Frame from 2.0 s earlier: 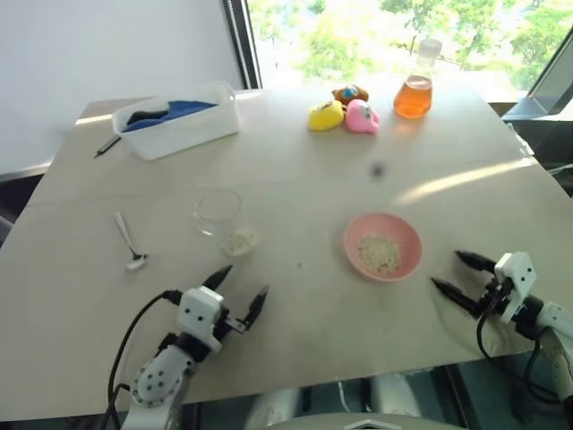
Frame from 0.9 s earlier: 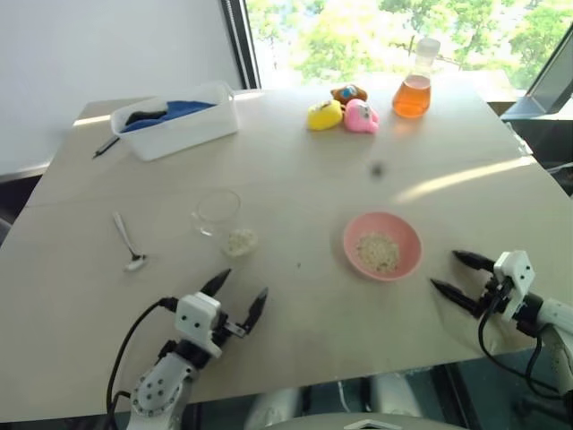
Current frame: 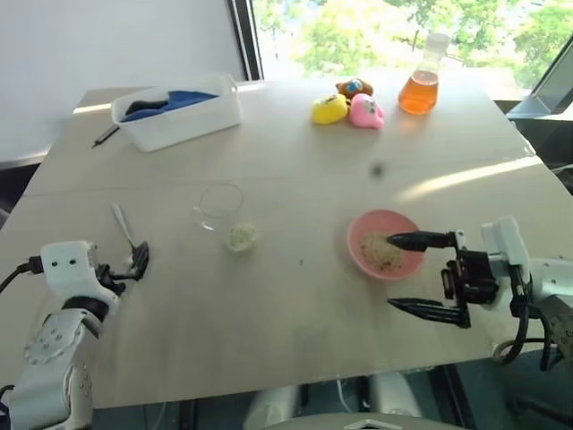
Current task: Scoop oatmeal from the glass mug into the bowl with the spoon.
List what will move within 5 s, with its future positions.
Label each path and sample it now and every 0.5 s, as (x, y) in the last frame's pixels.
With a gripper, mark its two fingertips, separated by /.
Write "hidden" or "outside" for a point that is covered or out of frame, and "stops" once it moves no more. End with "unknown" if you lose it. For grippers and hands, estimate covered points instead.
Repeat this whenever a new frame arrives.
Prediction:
metal spoon: (128, 239) (126, 239) (123, 240) (130, 241) (205, 219) (280, 196) (326, 186) (332, 191) (340, 187) (348, 182) (354, 178)
left gripper: (94, 245)/(145, 242) (96, 232)/(146, 225) (103, 245)/(139, 238) (127, 247)/(133, 246) (200, 225)/(205, 226) (273, 203)/(277, 206) (318, 192)/(321, 198) (324, 199)/(328, 204) (264, 209)/(279, 214) (187, 221)/(216, 227) (135, 223)/(176, 231)
right gripper: (387, 300)/(386, 239) (381, 298)/(381, 239) (376, 297)/(376, 239) (371, 279)/(374, 226) (357, 227)/(366, 189) (343, 175)/(357, 152) (334, 145)/(347, 135) (343, 146)/(346, 142) (353, 143)/(356, 139) (364, 139)/(367, 136) (372, 136)/(374, 133)

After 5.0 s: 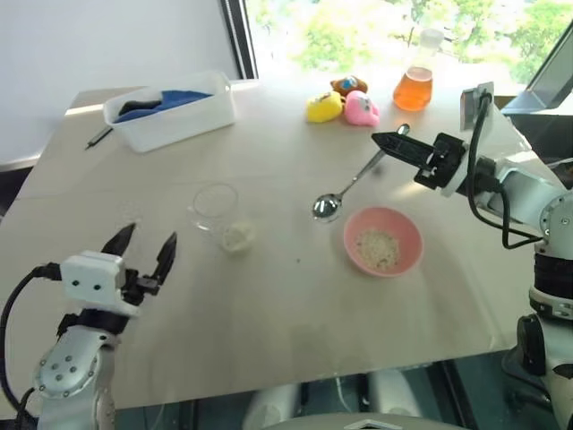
metal spoon: (354, 178) (354, 177) (355, 176) (355, 180) (333, 160) (303, 166) (294, 195) (295, 206) (319, 184) (344, 165) (354, 154)
clear glass mug: (223, 218) (221, 218) (220, 219) (217, 219) (245, 212) (278, 207) (283, 212) (287, 215) (295, 215) (307, 213) (307, 213)
left gripper: (135, 223)/(176, 231) (155, 212)/(189, 223) (176, 203)/(196, 215) (184, 207)/(189, 211) (214, 195)/(219, 199) (250, 185)/(254, 189) (257, 187)/(260, 192) (263, 188)/(267, 193) (274, 184)/(278, 188) (288, 182)/(292, 186) (288, 182)/(292, 186)
right gripper: (372, 136)/(374, 133) (373, 134)/(376, 132) (374, 133)/(377, 131) (375, 138)/(378, 135) (349, 114)/(352, 112) (307, 123)/(311, 120) (289, 162)/(293, 159) (290, 176)/(294, 172) (322, 147)/(326, 143) (354, 127)/(357, 125) (371, 113)/(374, 110)

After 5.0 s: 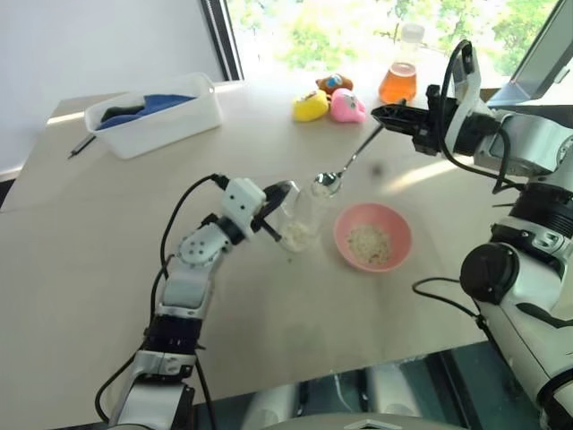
metal spoon: (354, 154) (374, 168) (394, 182) (396, 171) (383, 134) (330, 174) (312, 224) stops
clear glass mug: (307, 213) (307, 213) (308, 213) (308, 213) (305, 213) (304, 217) (302, 225) (302, 226) (302, 230) stops
left gripper: (288, 182)/(292, 186) (288, 182)/(292, 187) (288, 183)/(292, 187) (289, 183)/(293, 187) (292, 183)/(295, 187) (288, 186)/(292, 191) (279, 196)/(283, 202) (272, 202)/(280, 211) (255, 213)/(276, 232) (229, 252)/(260, 274) (224, 277)/(257, 299)
right gripper: (371, 113)/(374, 110) (386, 129)/(390, 126) (401, 145)/(405, 142) (400, 133)/(404, 130) (393, 88)/(397, 85) (334, 131)/(338, 128) (312, 136)/(322, 132) (356, 97)/(366, 94) (372, 98)/(384, 94) (427, 203)/(449, 193) (432, 267)/(452, 244)

